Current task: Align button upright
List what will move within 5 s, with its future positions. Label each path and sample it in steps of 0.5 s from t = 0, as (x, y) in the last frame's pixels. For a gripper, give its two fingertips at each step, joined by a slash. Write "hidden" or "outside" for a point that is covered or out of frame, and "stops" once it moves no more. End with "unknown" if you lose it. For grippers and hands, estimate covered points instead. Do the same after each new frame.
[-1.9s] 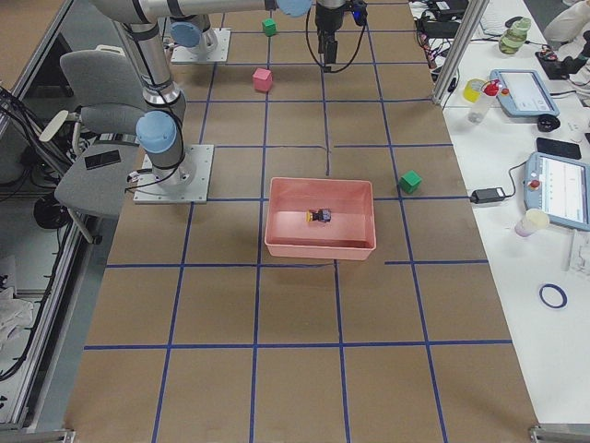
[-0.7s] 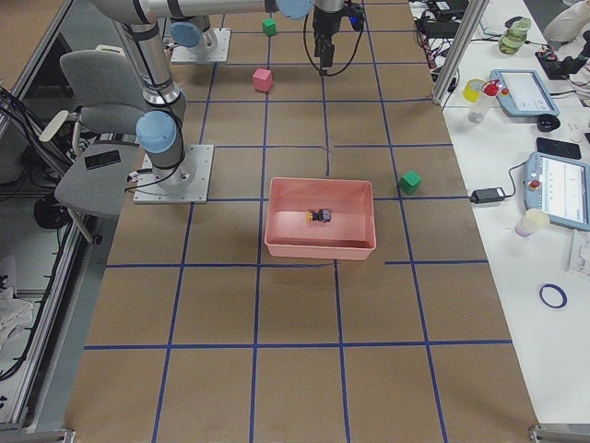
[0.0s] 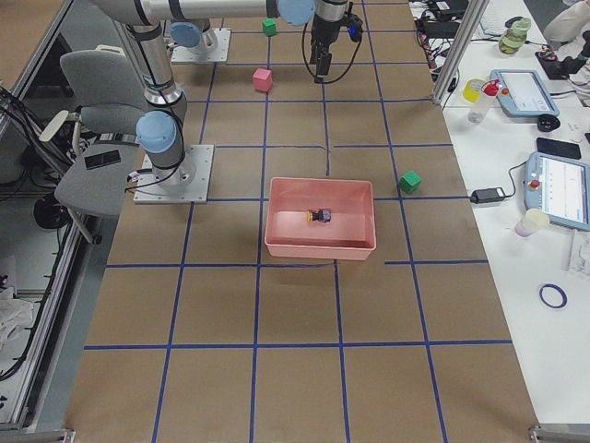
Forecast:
yellow-capped push button: (319, 216) (319, 216) (319, 216) (319, 216) (319, 216) (319, 216) (319, 216) (319, 216) (319, 216) (321, 214) (331, 194)
robot's right gripper: (313, 64)/(317, 82) (333, 99)/(335, 119) (339, 143)/(341, 165) (328, 170)/(327, 193) (321, 186)/(319, 208) (316, 200)/(315, 223) (312, 202)/(311, 224) (311, 204)/(310, 226) (310, 208)/(309, 225) (312, 211)/(312, 221) (319, 205)/(319, 215)

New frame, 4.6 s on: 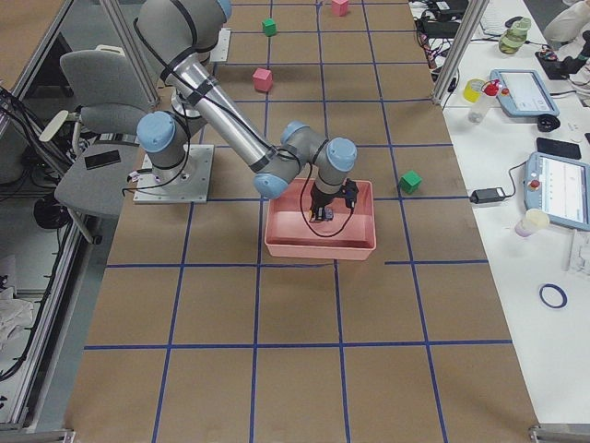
yellow-capped push button: (322, 214) (332, 191) (343, 168) (350, 146) (347, 128) (343, 109) (340, 100) (339, 101) (339, 99) (338, 95) (337, 94)
robot's right gripper: (313, 211)/(312, 221) (319, 203)/(319, 213) (336, 172)/(338, 182) (343, 145)/(345, 154) (339, 117)/(341, 125) (333, 100)/(334, 108) (331, 99)/(332, 106) (333, 100)/(332, 107) (334, 98)/(334, 105) (334, 94)/(333, 101) (332, 91)/(331, 98)

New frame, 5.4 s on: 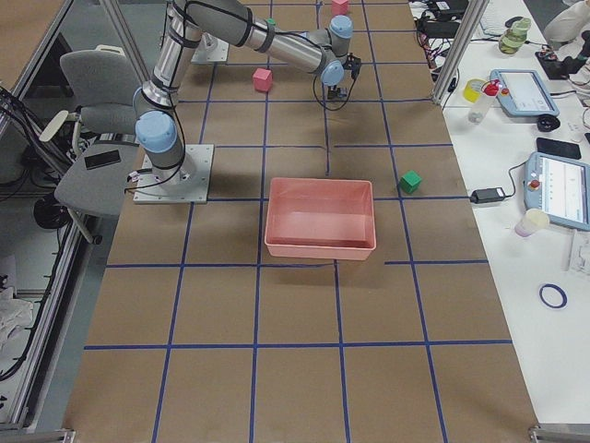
robot's right gripper: (331, 91)/(330, 98) (330, 91)/(329, 98) (330, 92)/(329, 99) (331, 86)/(329, 99) (336, 75)/(335, 92) (340, 80)/(342, 96) (341, 87)/(344, 104) (335, 84)/(336, 103) (330, 78)/(332, 96) (326, 74)/(327, 91) (326, 71)/(328, 89)

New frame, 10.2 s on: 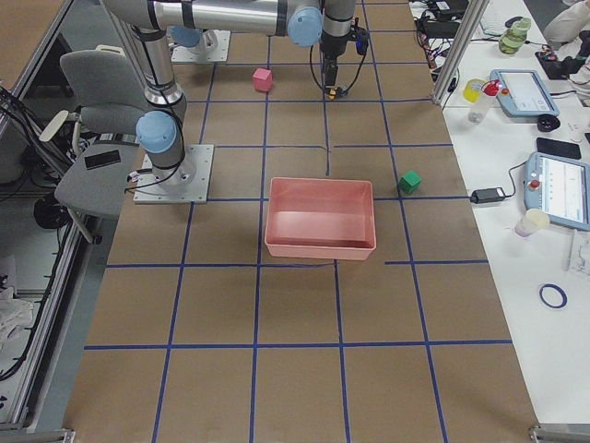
robot's left gripper: outside outside outside outside outside outside/(299, 2) (304, 15)/(307, 27) (312, 36)/(317, 49) (319, 60)/(324, 72) (321, 77)/(329, 90) (328, 87)/(336, 98)

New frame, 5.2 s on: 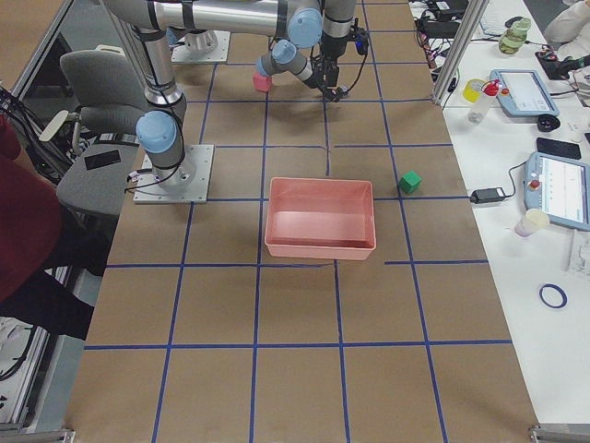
yellow-capped push button: (336, 92) (336, 90) (336, 88) (333, 86) (328, 84) (323, 84) (322, 86) (323, 88) (328, 90) stops
robot's left gripper: (331, 90)/(338, 99) (332, 88)/(338, 97) (333, 87)/(336, 92) (333, 79)/(337, 84) (329, 73)/(332, 77) (321, 80)/(325, 83) (321, 82)/(325, 84) (323, 83)/(328, 86) (329, 84)/(334, 87) (330, 84)/(335, 87) (331, 71)/(343, 77)

